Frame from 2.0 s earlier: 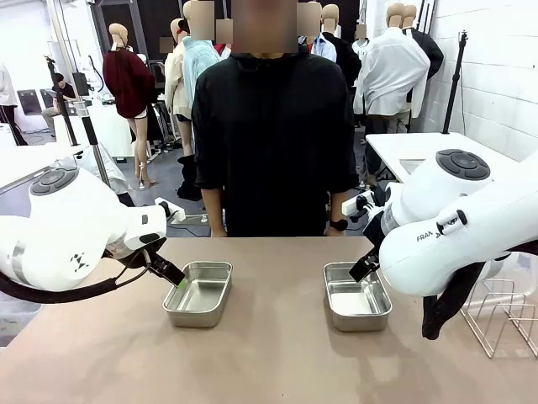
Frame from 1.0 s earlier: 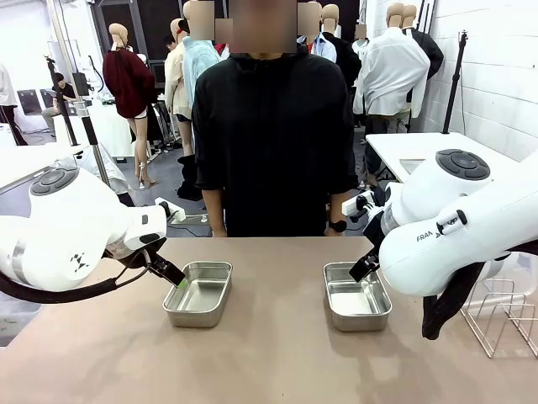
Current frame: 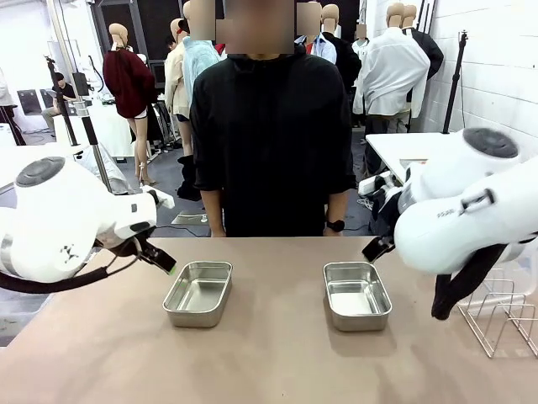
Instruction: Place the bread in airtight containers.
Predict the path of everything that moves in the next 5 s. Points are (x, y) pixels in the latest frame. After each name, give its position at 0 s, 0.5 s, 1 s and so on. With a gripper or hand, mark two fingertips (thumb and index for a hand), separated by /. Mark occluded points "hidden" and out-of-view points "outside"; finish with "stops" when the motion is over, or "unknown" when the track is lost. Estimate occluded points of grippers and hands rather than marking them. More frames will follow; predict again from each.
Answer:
metal baking tray: (446, 174) (446, 174) (446, 174) (446, 174) (418, 161) (370, 158) (291, 180) (294, 178) (291, 177) (276, 175) (272, 173)
golden croissant: hidden hidden (447, 171) (447, 171) (414, 155) (358, 151) (274, 174) (277, 172) (274, 171) (260, 170) (256, 167)
golden croissant: hidden (438, 164) (438, 164) (438, 164) (416, 151) (378, 149) (316, 174) (320, 171) (317, 171) (302, 169) (298, 167)
metal tongs: hidden hidden hidden hidden hidden (333, 159) (241, 174) (244, 173) (241, 173) (227, 172) (224, 170)
hand on the left: (225, 247)/(220, 256) (234, 245)/(230, 253) (346, 213)/(348, 221) (446, 174)/(452, 181) (384, 164)/(384, 172) (306, 161)/(301, 167) (224, 171)/(216, 176) (227, 169)/(220, 174) (224, 168)/(217, 173) (212, 166)/(204, 172) (208, 165)/(200, 171)
hand on the right: (326, 247)/(331, 256) (324, 242)/(330, 250) (380, 169)/(385, 173) (407, 157)/(412, 155) (404, 143)/(409, 144) (389, 142)/(395, 145) (357, 166)/(364, 170) (365, 163)/(371, 168) (359, 162)/(366, 167) (341, 161)/(350, 167) (337, 158)/(345, 165)
robot's left gripper: (174, 274)/(147, 259) (165, 233)/(133, 226) (156, 229)/(124, 221) (147, 218)/(115, 210) (144, 215)/(109, 208) (146, 216)/(112, 209) (146, 216)/(112, 209) (146, 216)/(112, 209) (146, 216)/(112, 209) (146, 216)/(112, 209) (166, 222)/(132, 222)
robot's right gripper: (395, 245)/(366, 262) (423, 220)/(391, 229) (444, 200)/(413, 207) (448, 198)/(417, 204) (448, 202)/(416, 209) (448, 200)/(416, 206) (448, 200)/(416, 207) (448, 200)/(416, 207) (448, 200)/(416, 207) (447, 200)/(415, 207) (410, 215)/(373, 220)

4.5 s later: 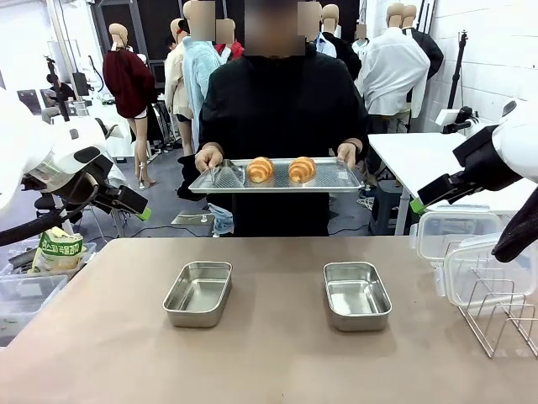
hand on the left: (212, 166)/(204, 172) (208, 165)/(200, 171) (204, 167)/(197, 173) (207, 171)/(199, 176) stops
hand on the right: (341, 161)/(350, 167) (337, 158)/(345, 165) (331, 164)/(340, 169) stops
robot's left gripper: (146, 216)/(112, 209) (166, 222)/(132, 222) (174, 250)/(141, 254) (174, 268)/(141, 272) (180, 272)/(148, 275) (181, 277)/(149, 280) (183, 281)/(150, 282) (187, 290)/(154, 289) (190, 289)/(160, 288) (182, 292)/(166, 292) (174, 292)/(173, 292)
robot's right gripper: (447, 200)/(415, 207) (410, 215)/(373, 220) (406, 273)/(367, 276) (398, 290)/(360, 292) (400, 294)/(364, 295) (406, 290)/(368, 293) (402, 293)/(365, 295) (401, 290)/(364, 292) (400, 290)/(364, 291) (390, 292)/(371, 292) (381, 293)/(379, 293)

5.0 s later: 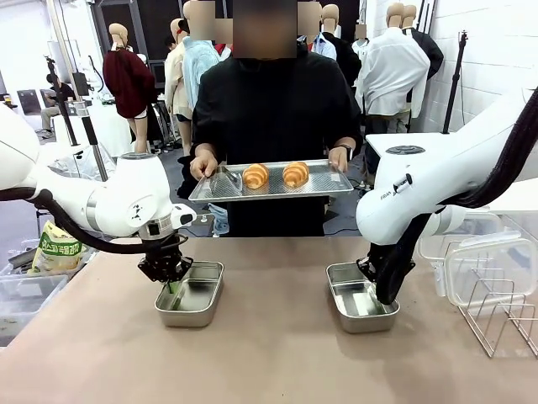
stainless steel container: (190, 294) (190, 292) (194, 261) (198, 231) (198, 226) stops
stainless steel container: (361, 298) (361, 298) (369, 260) (376, 221) (377, 213) stops
metal baking tray: (271, 180) (275, 179) (277, 178) (279, 177) (278, 177) (275, 181) (275, 181) (277, 178) (288, 178) (303, 180) (300, 182)
golden croissant: (256, 176) (258, 175) (261, 174) (263, 172) (262, 172) (260, 177) (259, 177) (276, 148) (315, 158) (361, 202) (367, 212)
golden croissant: (295, 174) (298, 173) (301, 172) (303, 170) (302, 170) (299, 173) (298, 172) (303, 171) (313, 172) (324, 174) (323, 176)
metal tongs: (224, 178) (228, 178) (230, 176) (233, 175) (232, 175) (231, 179) (241, 168) (262, 139) (299, 142) (346, 168) (333, 151)
hand on the left: (208, 174)/(199, 179) (210, 173)/(202, 178) (213, 172)/(204, 177) (216, 171)/(207, 176) (214, 171)/(206, 176) (226, 174)/(213, 180) (244, 158)/(230, 166) (257, 129)/(248, 140) (290, 126)/(282, 140) (339, 140)/(328, 158) (324, 125)/(316, 139)
hand on the right: (333, 166)/(341, 171) (335, 164)/(344, 170) (338, 163)/(346, 168) (342, 161)/(349, 167) (341, 162)/(348, 167) (337, 164)/(345, 169) (333, 164)/(340, 168) (338, 164)/(346, 168) (348, 165)/(356, 168) (357, 164)/(364, 168) (356, 165)/(364, 169)
robot's left gripper: (174, 292)/(173, 292) (173, 290)/(172, 290) (175, 257)/(173, 257) (179, 223)/(178, 223) stops
robot's right gripper: (381, 293)/(379, 293) (381, 293)/(380, 293) (395, 234)/(393, 234) (399, 210)/(397, 210) stops

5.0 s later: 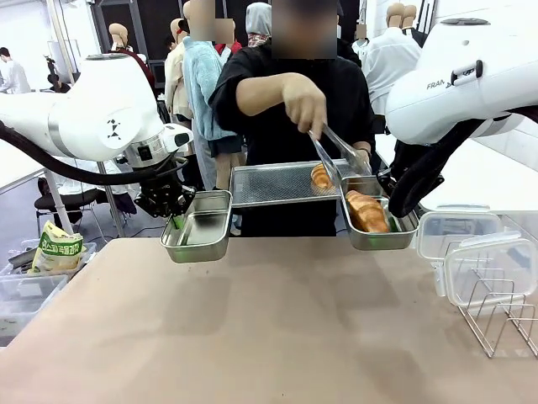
stainless steel container: (377, 214) (377, 214) (377, 214) (377, 214) (377, 214) (380, 242) (377, 273) (374, 289) (376, 291) (376, 295) (376, 297)
metal baking tray: (300, 182) (309, 184) (305, 183) (303, 184) (291, 180) (286, 176) (281, 175) (279, 175) stops
golden croissant: (367, 212) (364, 212) (364, 212) (364, 212) (364, 212) (366, 239) (363, 271) (361, 288) (363, 291) stops
golden croissant: (323, 176) (332, 178) (328, 178) (327, 177) (315, 175) (309, 171) (304, 169) stops
metal tongs: (333, 151) (273, 172) (269, 178) (269, 179) (256, 177) (251, 174) (246, 172) (243, 173) stops
hand on the left: (324, 125)/(316, 139) (272, 161)/(259, 171) (266, 167)/(252, 178) (264, 169)/(250, 180) (226, 171)/(219, 178) (219, 170)/(213, 177) (214, 171)/(207, 178) stops
hand on the right: (356, 165)/(364, 169) (367, 169)/(373, 173) (365, 169)/(372, 173) (363, 168)/(372, 173) (354, 170)/(361, 174) (347, 166)/(355, 170) (342, 165)/(349, 168) stops
robot's right gripper: (399, 209)/(397, 209) (399, 209)/(397, 209) (399, 209)/(397, 209) (399, 209)/(397, 209) (399, 209)/(397, 209) (406, 219)/(405, 219) (392, 280)/(391, 280) (396, 283)/(395, 283) (395, 288)/(393, 288) (398, 292)/(394, 292) (408, 292)/(383, 291)

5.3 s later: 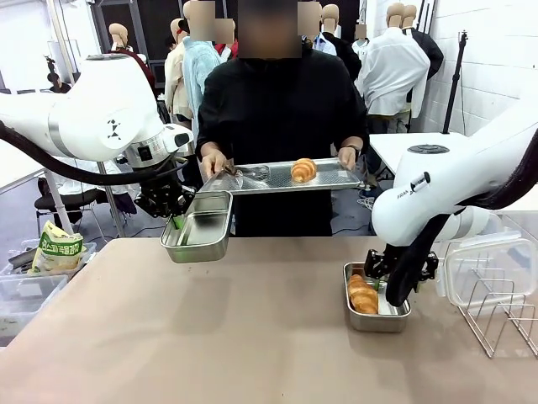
golden croissant: (303, 170) (306, 170) (305, 173) (304, 178) (298, 174) (294, 160) (247, 178) (212, 209) (205, 229) stops
metal tongs: (245, 173) (248, 174) (249, 176) (250, 176) (277, 140) (271, 132) (237, 146) (234, 151) (261, 139) (250, 176) (253, 176)
hand on the left: (218, 171)/(210, 177) (221, 170)/(213, 176) (221, 170)/(213, 177) (236, 165)/(225, 175) (261, 118)/(272, 124) (256, 106)/(265, 115) (236, 119)/(226, 125) (237, 124)/(219, 131) (250, 116)/(237, 125) (246, 165)/(231, 174) (242, 166)/(230, 175)
hand on the right: (344, 164)/(351, 168) (346, 165)/(354, 170) (345, 167)/(352, 172) (343, 170)/(350, 175) (340, 167)/(346, 177) (340, 170)/(345, 179) (344, 172)/(350, 180) (347, 173)/(353, 180) (348, 173)/(356, 179) (351, 172)/(359, 178) (352, 170)/(360, 175)
robot's right gripper: (412, 292)/(377, 289) (415, 291)/(376, 289) (415, 291)/(376, 289) (415, 291)/(376, 289) (427, 243)/(386, 242) (429, 220)/(388, 219) stops

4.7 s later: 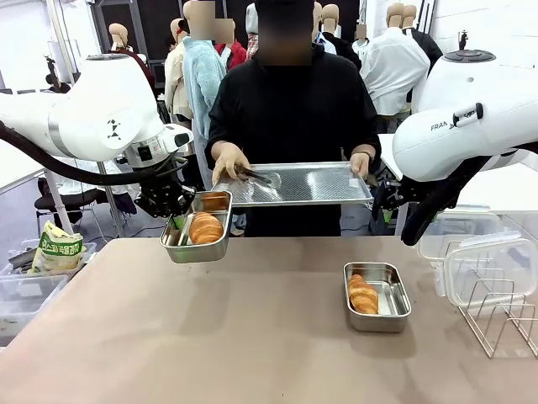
stainless steel container: (198, 227) (197, 233) (195, 239) (200, 259) (205, 277) (205, 282) (205, 288) stops
metal baking tray: (291, 184) (286, 180) (281, 175) (278, 173) (277, 173) (277, 173) (278, 173) (278, 173) (279, 173) (284, 172) (307, 167)
golden croissant: (205, 229) (203, 235) (202, 242) (206, 261) (211, 280) (211, 285) (210, 290) stops
metal tongs: (255, 178) (252, 174) (250, 169) (248, 167) (246, 167) (246, 167) (247, 167) (247, 167) (248, 167) (253, 167) (272, 162)
hand on the left: (250, 168)/(235, 178) (237, 164)/(226, 173) (225, 161)/(217, 168) (219, 161)/(212, 167) (217, 162)/(210, 168) (217, 162)/(210, 168) (217, 162)/(210, 168) (218, 162)/(211, 167) (219, 161)/(212, 167) (223, 160)/(217, 167) (241, 157)/(237, 165)
hand on the right: (355, 172)/(362, 178) (351, 168)/(358, 174) (346, 165)/(353, 171) (343, 163)/(350, 169) (340, 163)/(348, 169) (341, 162)/(348, 168) (342, 162)/(349, 168) (342, 162)/(350, 168) (343, 162)/(351, 168) (346, 162)/(353, 167) (356, 158)/(364, 161)
robot's left gripper: (179, 227)/(178, 227) (179, 227)/(178, 227) (178, 229)/(177, 229) (180, 267)/(178, 267) (187, 273)/(186, 273) (187, 282)/(185, 282) (188, 286)/(181, 287) (196, 283)/(173, 284) (201, 276)/(167, 278) stops

